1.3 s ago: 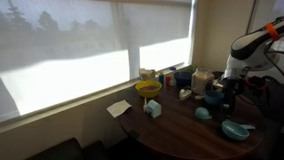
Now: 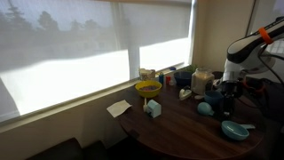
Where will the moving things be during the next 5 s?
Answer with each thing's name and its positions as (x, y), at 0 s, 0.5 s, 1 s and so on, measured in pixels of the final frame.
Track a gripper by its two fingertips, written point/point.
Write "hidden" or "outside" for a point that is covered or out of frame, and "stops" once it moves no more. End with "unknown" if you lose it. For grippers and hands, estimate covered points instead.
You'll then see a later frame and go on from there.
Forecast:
small light blue measuring cup: (207, 109) (208, 107) (210, 106) (210, 105) (208, 104) (206, 106) (204, 106) (200, 106) (197, 106) (194, 106) (195, 106)
gripper: (228, 123)/(227, 122) (229, 120)/(228, 120) (232, 113)/(232, 114) (232, 107)/(232, 108) (228, 103)/(228, 104) (226, 104)/(226, 105) (221, 102)/(222, 103) (217, 101)/(217, 102) (213, 101)/(214, 102) (209, 100)/(209, 101) (205, 102)/(207, 107)

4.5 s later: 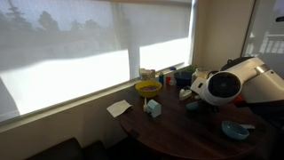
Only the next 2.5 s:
gripper: (209, 100)/(209, 101) (205, 102)/(207, 107) (201, 96)/(205, 109) (204, 86)/(208, 102) (210, 80)/(213, 91) (214, 81)/(214, 85)

